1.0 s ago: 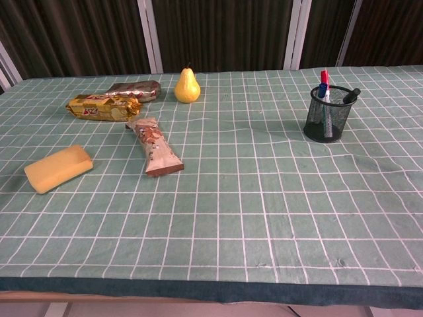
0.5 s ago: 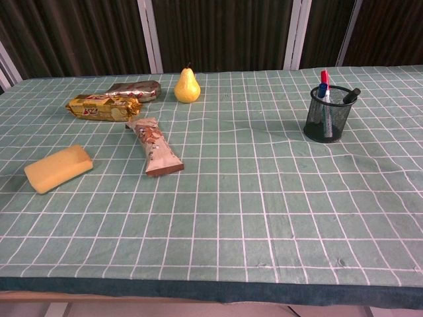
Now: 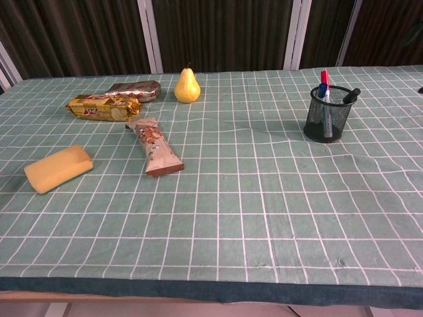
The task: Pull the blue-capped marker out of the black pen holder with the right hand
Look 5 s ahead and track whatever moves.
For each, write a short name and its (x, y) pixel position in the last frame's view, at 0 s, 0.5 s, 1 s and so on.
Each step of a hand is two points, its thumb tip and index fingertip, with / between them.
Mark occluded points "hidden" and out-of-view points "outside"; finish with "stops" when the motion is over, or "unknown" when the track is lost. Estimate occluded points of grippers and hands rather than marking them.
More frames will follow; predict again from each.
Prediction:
blue-capped white marker: (319, 107) (319, 107) (319, 107) (319, 107) (320, 107) (321, 106) (321, 88) (300, 44) (293, 110) (319, 127) (309, 144)
right five-fingered robot hand: (418, 91)/(402, 45) (350, 89)/(343, 62) (331, 90)/(326, 74) (324, 93)/(319, 81) (322, 93)/(318, 83) (327, 92)/(322, 84) (327, 69)/(326, 57) (308, 18)/(305, 11) (295, 91)/(288, 87) (311, 118)/(305, 112) (310, 119)/(283, 102)

